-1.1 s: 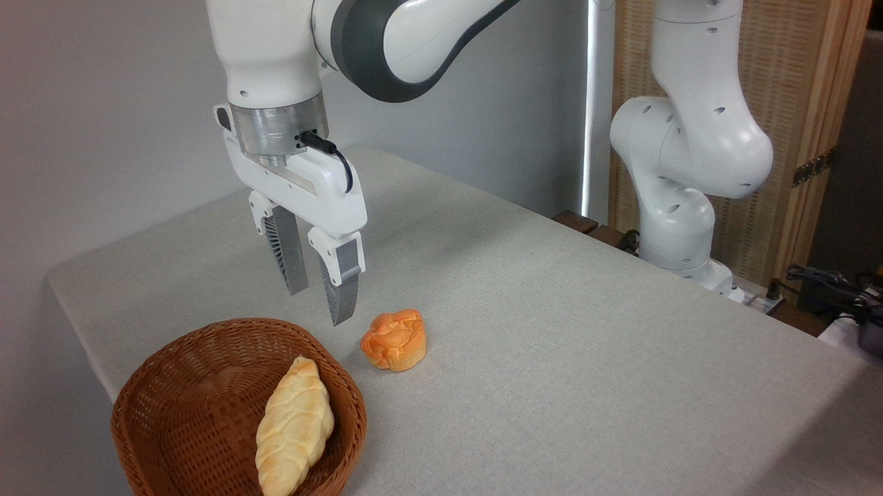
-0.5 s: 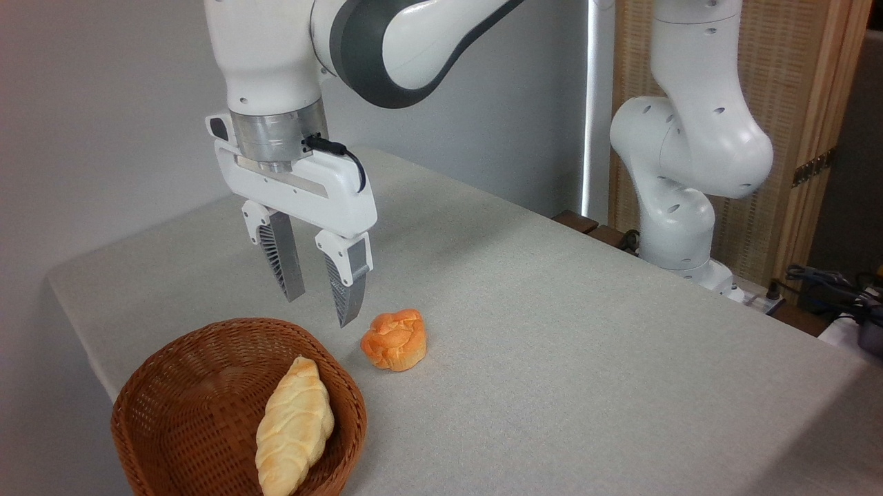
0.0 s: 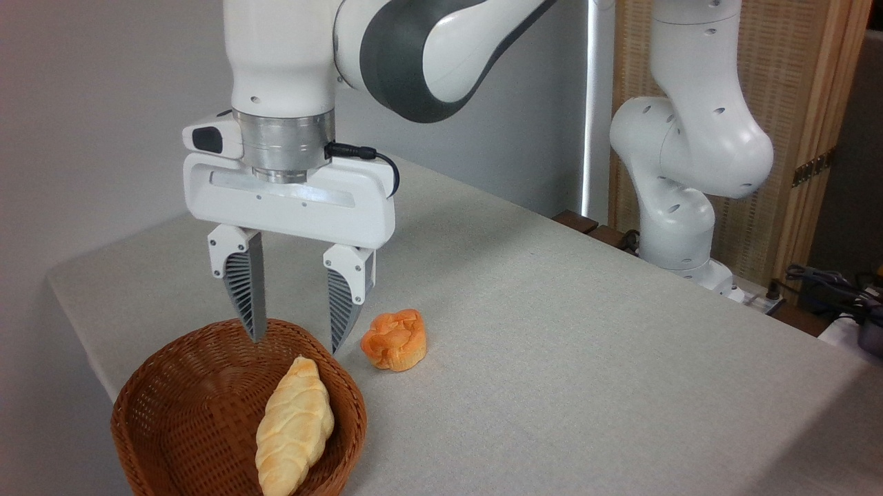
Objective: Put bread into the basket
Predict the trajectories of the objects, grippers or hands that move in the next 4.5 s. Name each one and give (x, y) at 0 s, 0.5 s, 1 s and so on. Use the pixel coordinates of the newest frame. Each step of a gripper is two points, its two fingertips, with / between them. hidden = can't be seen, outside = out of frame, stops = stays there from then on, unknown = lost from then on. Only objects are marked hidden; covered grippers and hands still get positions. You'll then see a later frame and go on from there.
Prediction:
round orange bread roll: (395, 340) (395, 340) (395, 340) (395, 340) (394, 339) (393, 335) (392, 330) (390, 324) (326, 321) (261, 319)
robot gripper: (257, 342)/(334, 353) (279, 330)/(344, 348) (301, 318)/(353, 343) (351, 312)/(390, 341) (376, 323)/(405, 354) (381, 329)/(407, 355) (382, 328)/(403, 350) (382, 328)/(399, 346) (315, 323)/(332, 344) (248, 318)/(266, 342)

